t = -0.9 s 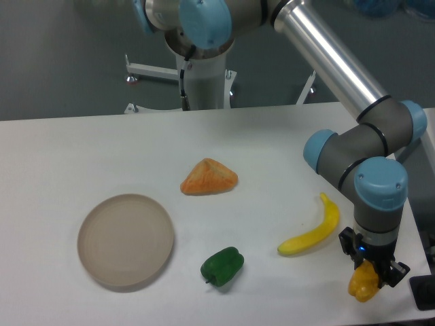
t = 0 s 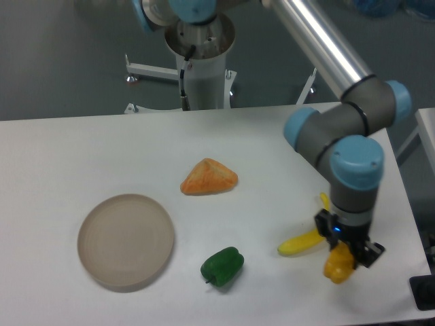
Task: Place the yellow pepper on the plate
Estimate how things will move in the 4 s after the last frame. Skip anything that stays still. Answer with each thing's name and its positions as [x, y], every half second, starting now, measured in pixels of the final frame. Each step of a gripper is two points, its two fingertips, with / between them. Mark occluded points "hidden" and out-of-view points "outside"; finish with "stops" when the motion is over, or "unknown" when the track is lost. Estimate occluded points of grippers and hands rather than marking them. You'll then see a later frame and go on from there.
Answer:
yellow pepper: [340, 263] [273, 239] [201, 228] [143, 230] [119, 233] stops
gripper: [366, 269]/[343, 253] [297, 235]/[275, 221] [216, 224]/[194, 213] [149, 226]/[127, 218] [129, 231]/[109, 222] [128, 232]/[108, 223] [132, 233]/[100, 219] [177, 233]/[144, 217] [239, 234]/[208, 212]

